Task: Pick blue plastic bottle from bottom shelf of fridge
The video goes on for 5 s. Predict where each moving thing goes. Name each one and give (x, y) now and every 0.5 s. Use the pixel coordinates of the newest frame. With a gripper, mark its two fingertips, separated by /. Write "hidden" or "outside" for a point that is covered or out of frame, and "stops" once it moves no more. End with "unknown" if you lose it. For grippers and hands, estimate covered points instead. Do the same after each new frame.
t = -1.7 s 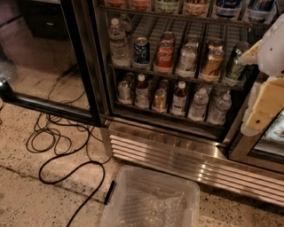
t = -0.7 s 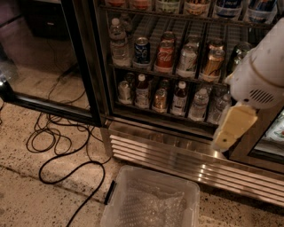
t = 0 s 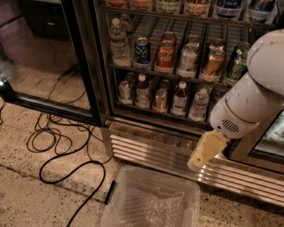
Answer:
robot gripper: (191, 168)/(215, 109) (190, 169)/(213, 110) (170, 175)/(195, 122) (148, 182)/(176, 135) (138, 184)/(169, 142) (136, 183)/(168, 143) (126, 182)/(159, 147) (117, 180)/(149, 150) (114, 179)/(147, 152) (121, 183)/(149, 159) (124, 176)/(150, 156)

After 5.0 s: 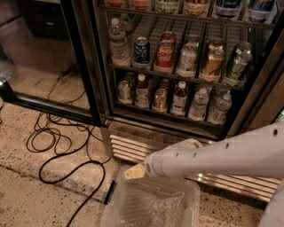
robot gripper: (124, 176)/(150, 156) (118, 170)/(147, 154) (113, 164)/(144, 151) (109, 160)/(142, 150) (106, 159)/(140, 148) (101, 155)/(137, 142) (101, 149)/(138, 137) (103, 142)/(141, 133) (104, 134)/(141, 128) (104, 128)/(141, 124) (103, 124)/(141, 120)

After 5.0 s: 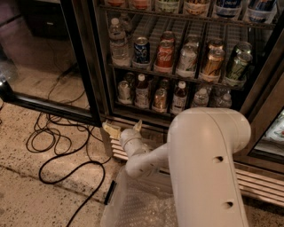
robot gripper: (103, 124)/(141, 120) (108, 113)/(139, 111) (114, 106)/(133, 106) (113, 107)/(136, 106) (116, 107)/(140, 107) (121, 106)/(144, 108) (123, 104)/(146, 106) (125, 102)/(148, 103) (127, 100)/(149, 101) (129, 98)/(150, 99) (131, 96)/(151, 98)

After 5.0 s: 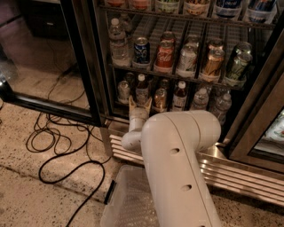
robot gripper: (131, 96)/(151, 98) (132, 94)/(152, 96) (134, 94)/(152, 96) (135, 93)/(152, 95) (135, 93)/(152, 96) (136, 93)/(152, 96) (137, 93)/(152, 96) (137, 92)/(152, 96) stops

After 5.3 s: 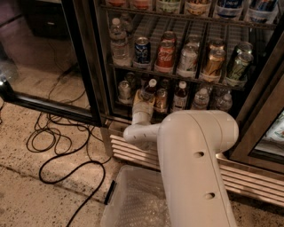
blue-labeled plastic tea bottle: (147, 94) (147, 92) (148, 90) (153, 95) (156, 104) (157, 105) (161, 112) (161, 127) (161, 133) (161, 138) (160, 151)
second blue-labeled tea bottle: (146, 84) (146, 85) (146, 86) (144, 89) (141, 93) stops
robot gripper: (139, 90)/(154, 97) (139, 89)/(154, 96) (138, 87)/(154, 95) (144, 91)/(159, 101) (147, 100)/(162, 111) (148, 101)/(162, 113) (150, 108)/(164, 121) (151, 122)/(164, 136) (152, 128)/(164, 141) (152, 133)/(163, 146) (152, 145)/(160, 160)

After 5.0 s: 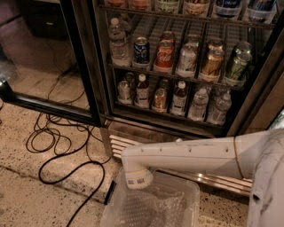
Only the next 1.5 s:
blue-labeled plastic tea bottle: (160, 151) (156, 166) (153, 177) (151, 183)
robot gripper: (152, 145)/(160, 160) (151, 160)/(153, 176) (150, 170)/(148, 187) (150, 176)/(146, 193)

